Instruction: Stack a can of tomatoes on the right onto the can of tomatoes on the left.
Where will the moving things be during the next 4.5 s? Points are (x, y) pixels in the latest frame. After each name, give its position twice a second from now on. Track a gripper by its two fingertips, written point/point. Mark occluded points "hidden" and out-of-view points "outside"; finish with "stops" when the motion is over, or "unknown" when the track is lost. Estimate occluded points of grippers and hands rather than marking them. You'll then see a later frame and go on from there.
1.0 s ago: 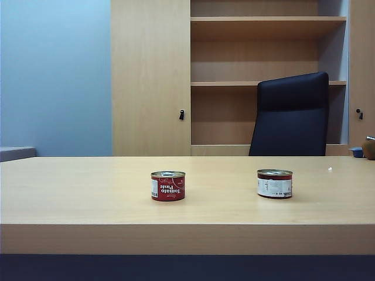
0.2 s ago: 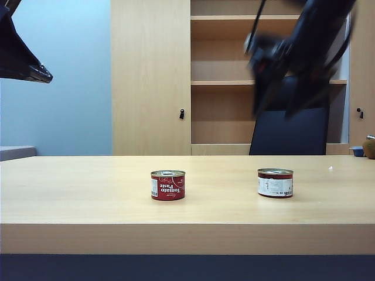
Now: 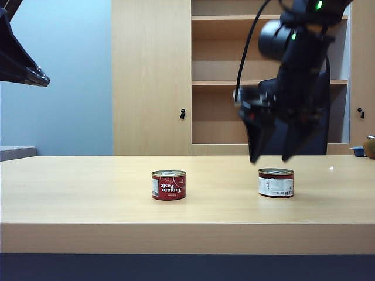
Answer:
tomato can with white label: (275, 184) (279, 183) (205, 137) (171, 158) (170, 162) stops
robot's left gripper: (45, 84)/(45, 84) (42, 88)/(42, 88) (45, 83)/(45, 83) (45, 69)/(45, 69) (50, 56)/(50, 56) outside outside outside outside outside
robot's right gripper: (254, 164)/(286, 162) (267, 185)/(289, 183) (198, 135)/(220, 139) (159, 160)/(183, 158) (152, 106)/(190, 107) outside outside outside outside/(358, 1) (357, 120)/(359, 120)

